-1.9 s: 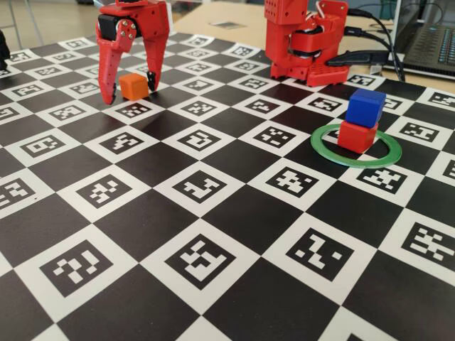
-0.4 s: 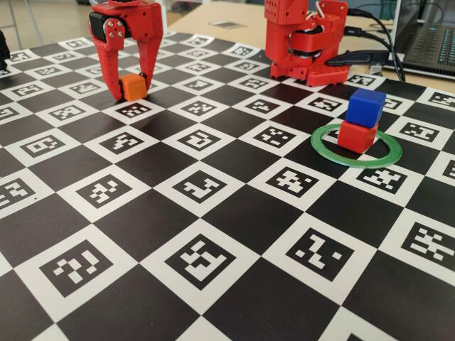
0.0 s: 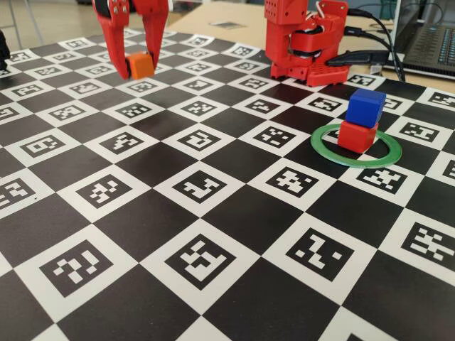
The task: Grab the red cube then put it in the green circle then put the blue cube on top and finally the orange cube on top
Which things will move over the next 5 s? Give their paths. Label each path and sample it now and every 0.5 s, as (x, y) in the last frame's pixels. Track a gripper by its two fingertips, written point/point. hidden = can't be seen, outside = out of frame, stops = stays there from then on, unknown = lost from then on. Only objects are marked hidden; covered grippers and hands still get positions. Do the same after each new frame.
orange cube: (140, 65) (143, 0) hidden hidden hidden (382, 43) (374, 59) (369, 70) (370, 73) stops
red robot gripper: (126, 79)/(152, 70) (122, 5)/(156, 1) outside outside outside (363, 64)/(383, 55) (355, 79)/(375, 69) (351, 89)/(370, 79) (353, 92)/(372, 82) stops

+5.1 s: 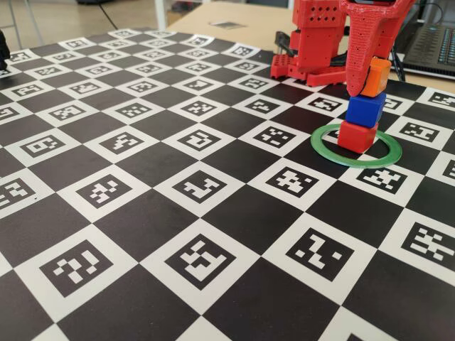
red robot gripper: (353, 96)/(373, 86) (357, 96)/(376, 87) (361, 98)/(380, 88) (360, 98)/(379, 88) (349, 100)/(379, 88) (352, 79)/(382, 70) outside outside outside (213, 48)/(209, 46) (238, 90)/(233, 89)

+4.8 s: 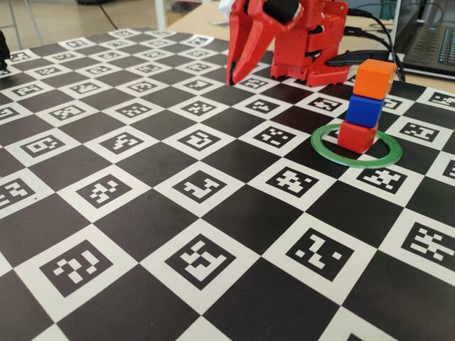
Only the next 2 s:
red robot gripper: (233, 85)/(229, 84) (246, 97)/(240, 97) (247, 97)/(241, 96) stops

